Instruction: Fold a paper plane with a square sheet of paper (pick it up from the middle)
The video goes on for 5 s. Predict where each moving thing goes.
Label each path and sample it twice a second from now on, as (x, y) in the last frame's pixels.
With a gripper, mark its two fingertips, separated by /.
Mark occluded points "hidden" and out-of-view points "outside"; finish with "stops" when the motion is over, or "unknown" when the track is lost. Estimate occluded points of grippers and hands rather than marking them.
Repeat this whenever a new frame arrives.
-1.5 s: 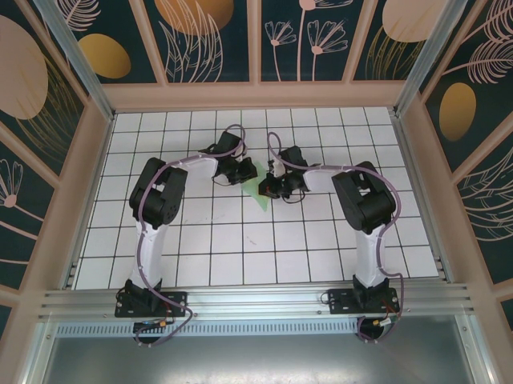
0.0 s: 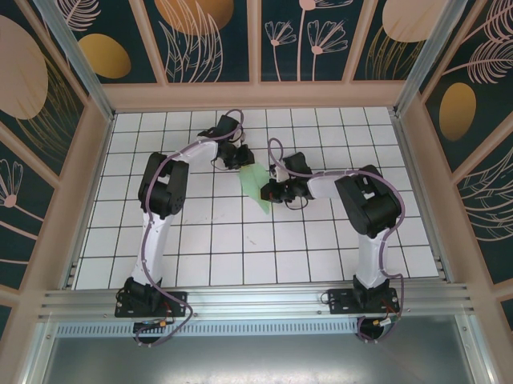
green paper plane: (255, 186) (256, 186) (257, 187) (257, 188) (258, 188) (258, 189) (257, 190) (256, 191) (257, 192) (264, 195) (248, 213)
robot's left gripper: (247, 164)/(251, 163) (240, 155)/(245, 153) (252, 193)/(253, 193) (252, 197)/(253, 196) (252, 197)/(253, 196) (252, 198)/(253, 198) (251, 200)/(252, 200) (250, 201)/(251, 201) (249, 201)/(251, 200) (232, 184)/(238, 180) (205, 197)/(211, 191)
robot's right gripper: (260, 198)/(261, 198) (264, 189)/(272, 191) (268, 195)/(277, 197) (262, 198)/(270, 200) (269, 192)/(279, 195) (264, 191)/(274, 193) (259, 197)/(269, 200) (259, 200)/(264, 202) (260, 203)/(261, 203) (274, 200)/(275, 200) (258, 227)/(259, 227)

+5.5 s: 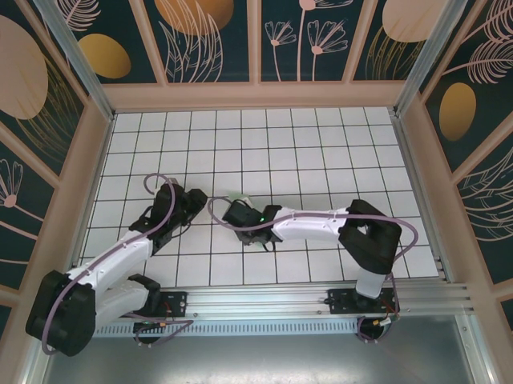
robot's left gripper: (197, 202)/(203, 196) (207, 205)/(212, 200) (215, 204)/(220, 199) (233, 210)/(237, 207) (238, 209)/(241, 206) (241, 209)/(244, 205) (241, 205)/(244, 203) (244, 208)/(247, 206) (245, 203)/(248, 201) stops
robot's right gripper: (246, 231)/(253, 227) (241, 230)/(248, 226) (242, 230)/(244, 229) (246, 226)/(248, 226) (245, 229)/(246, 229) (246, 229)/(246, 229) (247, 225)/(248, 225) (248, 226)/(248, 226) (250, 223)/(250, 223) (251, 220)/(251, 220) (251, 217)/(254, 218)

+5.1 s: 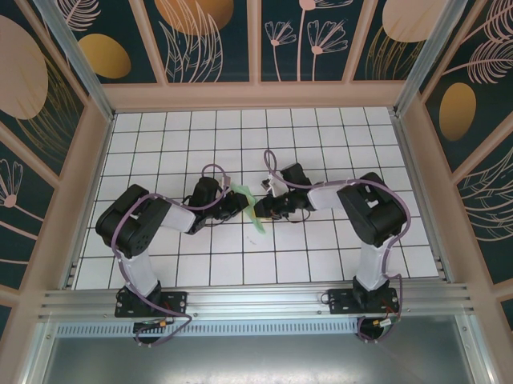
green paper plane: (248, 206) (248, 205) (248, 204) (248, 202) (250, 202) (251, 201) (254, 200) (256, 198) (259, 196) (260, 194) (260, 192)
robot's left gripper: (248, 204)/(250, 202) (248, 204)/(251, 202) (248, 202)/(250, 201) (247, 201)/(249, 199) (246, 202)/(248, 200) (247, 202)/(249, 200) (248, 192)/(251, 189) (252, 197)/(254, 195) (261, 194)/(263, 192) stops
robot's right gripper: (252, 215)/(256, 216) (255, 218)/(256, 218) (255, 217)/(258, 218) (254, 218)/(258, 217) (256, 216)/(258, 216) (258, 217)/(259, 217) (261, 215)/(261, 215) (262, 211)/(263, 211) (265, 210)/(265, 210) (266, 209)/(266, 209) (272, 204)/(274, 205)

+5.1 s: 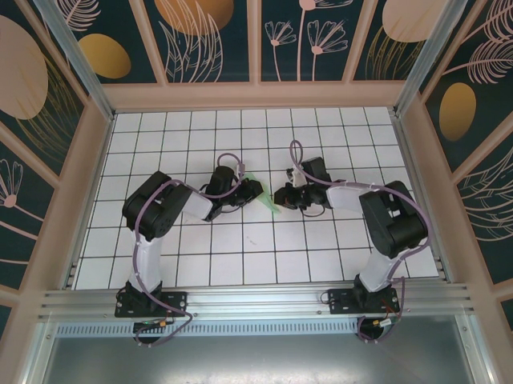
green paper plane: (261, 192) (262, 192) (263, 191) (264, 190) (265, 190) (262, 187) (257, 183) (255, 182) stops
robot's left gripper: (262, 190)/(264, 189) (263, 189)/(265, 188) (263, 189)/(266, 187) (265, 189)/(267, 187) (266, 188)/(268, 187) (257, 181)/(260, 179) (255, 181)/(258, 179) (255, 181)/(258, 179) (244, 174)/(247, 171) (231, 164)/(235, 162) (229, 166)/(233, 162)
robot's right gripper: (273, 201)/(274, 202) (264, 201)/(264, 201) (268, 201)/(268, 202) (271, 202)/(271, 202) (276, 207)/(277, 207) (277, 208)/(277, 208) (269, 194)/(270, 194) (260, 194)/(260, 194) (261, 195)/(261, 195) (262, 196)/(263, 196) (268, 173)/(276, 175)

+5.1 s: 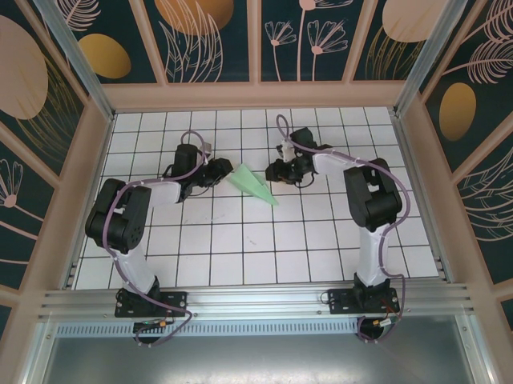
green paper plane: (252, 183) (250, 184) (248, 185) (247, 186) (248, 186) (255, 186) (254, 197) stops
robot's left gripper: (229, 171)/(233, 167) (229, 174)/(232, 170) (228, 174)/(232, 170) (227, 175)/(231, 171) (225, 174)/(229, 171) (220, 170)/(224, 166) (213, 178)/(218, 174) (189, 171)/(200, 166) (140, 186)/(169, 178) (140, 182)/(170, 178) (129, 178)/(157, 171)
robot's right gripper: (266, 178)/(274, 180) (258, 186)/(267, 185) (252, 190)/(262, 188) (248, 193)/(258, 189) (252, 196)/(259, 193) (264, 190)/(264, 190) (256, 205)/(259, 205) (267, 167)/(289, 168) (347, 177)/(373, 186) (337, 172)/(365, 173) (344, 172)/(371, 175)

